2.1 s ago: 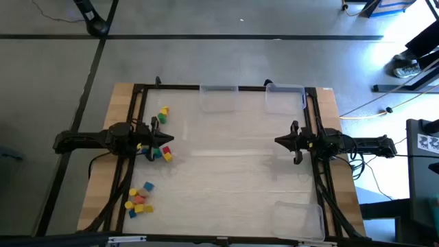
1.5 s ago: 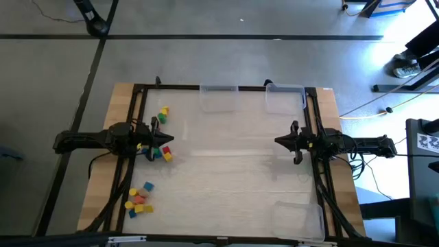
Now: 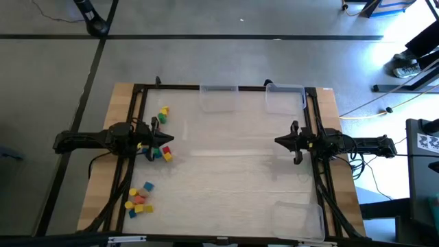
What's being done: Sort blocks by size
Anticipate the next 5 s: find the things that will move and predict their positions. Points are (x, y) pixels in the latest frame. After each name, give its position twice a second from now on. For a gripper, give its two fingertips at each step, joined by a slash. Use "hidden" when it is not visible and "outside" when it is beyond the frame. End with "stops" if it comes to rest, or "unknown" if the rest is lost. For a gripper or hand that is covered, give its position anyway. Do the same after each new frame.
robot's left gripper: (174, 139)/(174, 139) (174, 139)/(174, 139) (174, 139)/(174, 139) (174, 136)/(174, 136) (173, 130)/(173, 130) (172, 126)/(172, 126) (174, 127)/(174, 127) (175, 128)/(175, 128) stops
robot's right gripper: (274, 141)/(274, 140) (274, 141)/(274, 140) (275, 138)/(275, 137) (284, 117)/(285, 116) (273, 119)/(273, 119) (247, 115)/(248, 114) (217, 110)/(217, 110) (196, 125)/(196, 125) (182, 148)/(181, 145) (169, 162)/(168, 153) (166, 160)/(166, 152)

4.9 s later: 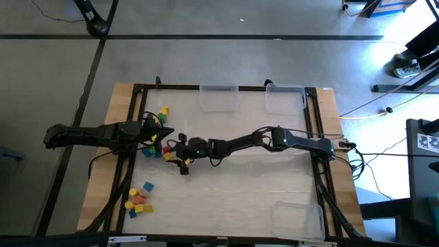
small red cube: (166, 150) (165, 150) (165, 145) (165, 144) (165, 144) (165, 144) (165, 145) (166, 143) (167, 141) stops
small yellow cube: (168, 156) (168, 156) (166, 156) (166, 156) (167, 156) (165, 152) (165, 152) (165, 148) (164, 144) (164, 142) hidden
robot's right gripper: (166, 161)/(166, 152) (167, 160)/(167, 151) (168, 159)/(168, 150) (165, 161)/(165, 152) (168, 159)/(168, 150) (165, 157)/(165, 148) (164, 149)/(165, 140) (165, 151)/(167, 143) (177, 151)/(177, 142) (177, 144)/(178, 135) (168, 136)/(170, 127)

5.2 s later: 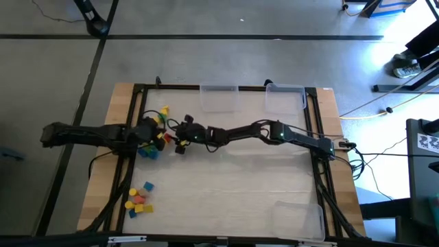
small red cube: (167, 138) (168, 140) (172, 143) (173, 143) (173, 142) (173, 141) (176, 137) (193, 123) (210, 108) (218, 100) (219, 99)
robot's left gripper: (165, 130)/(165, 130) (164, 136)/(164, 136) (171, 138)/(171, 138) (171, 140)/(171, 140) (172, 140)/(172, 140) (173, 140)/(173, 140) (174, 132)/(174, 132) (174, 130)/(174, 130) (175, 129)/(175, 129) (177, 126)/(177, 126) (180, 124)/(180, 124)
robot's right gripper: (168, 134)/(171, 127) (171, 136)/(173, 128) (173, 144)/(174, 136) (172, 146)/(173, 136) (172, 149)/(174, 139) (172, 147)/(173, 140) (176, 141)/(176, 133) (190, 127)/(190, 120) (208, 109)/(210, 102) (215, 102)/(217, 95) (216, 102)/(219, 94)

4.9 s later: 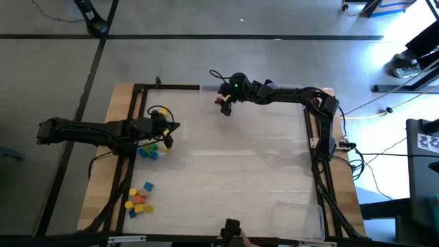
small yellow cube: (165, 148) (165, 148) hidden hidden hidden hidden hidden hidden (150, 154) (150, 154) hidden
blue cube: (153, 155) (153, 155) (153, 155) (153, 155) (153, 155) (153, 155) (152, 155) (151, 155) (146, 154) stops
robot's left gripper: (180, 125)/(180, 125) (181, 128)/(183, 133) (186, 141)/(187, 147) (173, 144)/(177, 150) (165, 144)/(169, 150) (162, 142)/(166, 148) (160, 148)/(162, 155) (160, 148)/(162, 156) (159, 150)/(161, 157) (172, 148)/(174, 156) (173, 145)/(175, 155)
robot's right gripper: (215, 101)/(218, 93) (220, 129)/(220, 119) (239, 147)/(238, 137) (240, 143)/(241, 133) (237, 138)/(238, 128) (237, 134)/(238, 123) stops

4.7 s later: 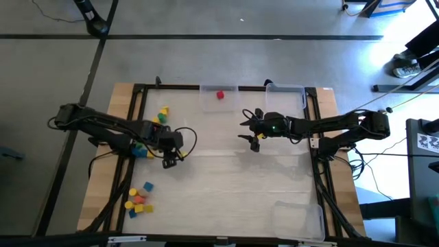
small yellow cube: (150, 154) hidden hidden hidden hidden hidden (205, 112) (210, 106) (213, 98) (212, 93) (211, 91)
robot's left gripper: (175, 147)/(176, 155) (162, 149)/(164, 160) (150, 149)/(152, 160) (150, 151)/(152, 161) (152, 155)/(152, 160) (168, 150)/(169, 155) (199, 122)/(200, 127) (213, 103)/(215, 109) (213, 97)/(216, 102) (211, 93)/(216, 102) (196, 100)/(200, 109)

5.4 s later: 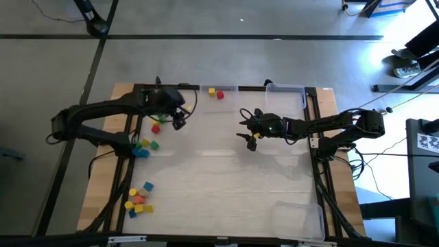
small red cube: (156, 128) (156, 128) (155, 130) (155, 130) (155, 130) hidden hidden hidden (210, 103) (210, 96) (205, 102)
robot's left gripper: (181, 105)/(185, 114) (159, 117)/(166, 123) (155, 121)/(162, 127) (153, 126)/(160, 131) (153, 127)/(160, 132) (155, 128)/(160, 132) (159, 127)/(163, 130) (193, 114)/(195, 118) (214, 99)/(217, 104) (212, 92)/(216, 98) (182, 95)/(188, 103)

